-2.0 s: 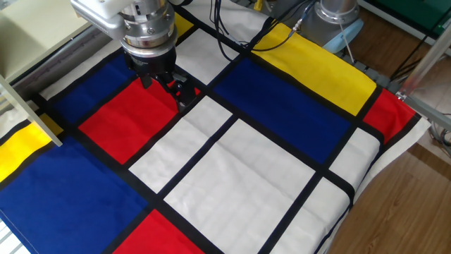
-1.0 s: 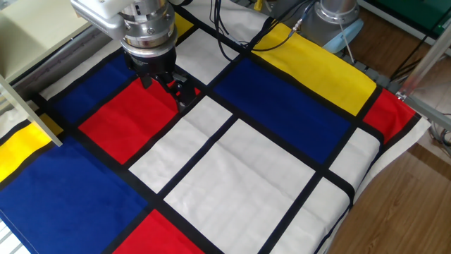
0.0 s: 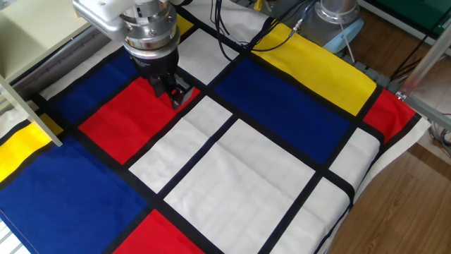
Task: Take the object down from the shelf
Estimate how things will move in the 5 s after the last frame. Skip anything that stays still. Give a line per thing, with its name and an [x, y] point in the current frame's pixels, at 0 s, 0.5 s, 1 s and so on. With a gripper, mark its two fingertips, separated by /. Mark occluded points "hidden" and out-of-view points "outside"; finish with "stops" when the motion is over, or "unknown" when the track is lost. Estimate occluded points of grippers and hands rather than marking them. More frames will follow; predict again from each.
black two-finger gripper: [175, 109]/[158, 97] [175, 109]/[158, 97] [171, 106]/[165, 101] [171, 106]/[165, 101] [171, 106]/[165, 101] [168, 102]/[166, 99] [168, 102]/[166, 99] [170, 87]/[167, 85] [168, 87]/[166, 85] stops

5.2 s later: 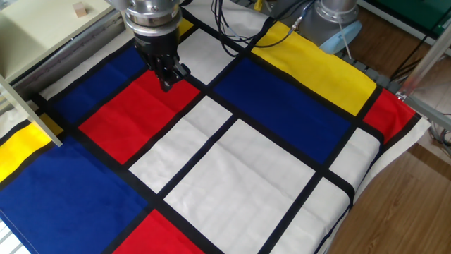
black two-finger gripper: [166, 91]/[163, 89] [167, 82]/[164, 80] [164, 63]/[162, 61] [159, 41]/[157, 39] [159, 35]/[156, 33] [150, 35]/[148, 33] [141, 31]/[138, 29] [136, 28]/[133, 26] outside outside outside

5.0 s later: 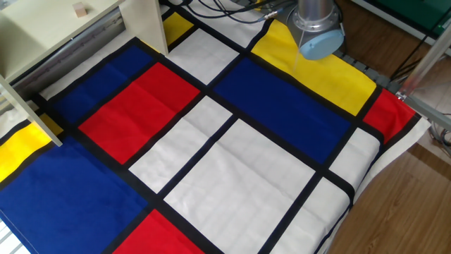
small wooden cube: [80, 10] [80, 10] [80, 10] [80, 10] [80, 10] [80, 10] [79, 9] [76, 7] [76, 6] [81, 5] [93, 9]
black two-finger gripper: outside outside [79, 2]/[66, 0] [82, 7]/[64, 1] [85, 10]/[67, 5] [86, 12]/[69, 7] [85, 12]/[70, 7] [82, 11]/[69, 6] [82, 10]/[69, 5] [88, 10]/[74, 4] [100, 14]/[86, 7]

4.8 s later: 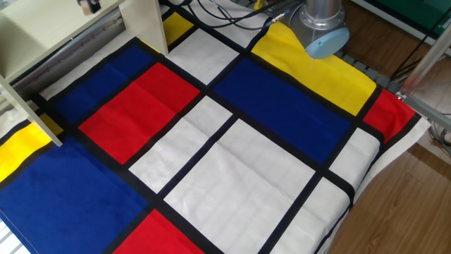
small wooden cube: [87, 7] [102, 13] [109, 14] [113, 19] [118, 31] [135, 61] [143, 87] [141, 107] [143, 107] [145, 105] [146, 106]
black two-finger gripper: [94, 12]/[80, 5] [109, 18]/[95, 10] [117, 19]/[103, 12] [120, 24]/[105, 17] [125, 36]/[111, 28] [143, 65]/[128, 56] [150, 92]/[136, 83] [148, 112]/[134, 103] [150, 112]/[136, 103] [152, 110]/[138, 101] [152, 111]/[139, 102]

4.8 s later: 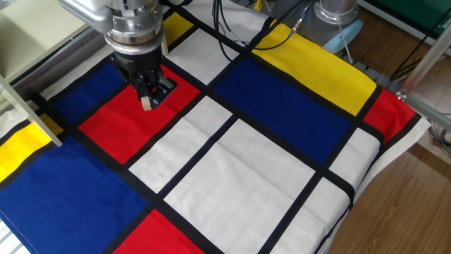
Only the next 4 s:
small wooden cube: [148, 103] [143, 110] [143, 132] [144, 155] [144, 159] [144, 160] [149, 164] stops
black two-finger gripper: [154, 108]/[141, 99] [150, 115]/[136, 106] [149, 137]/[136, 128] [149, 159]/[138, 151] [149, 163]/[138, 155] [147, 162]/[132, 151] [147, 161]/[131, 147] [147, 157]/[133, 145] [147, 153]/[136, 144]

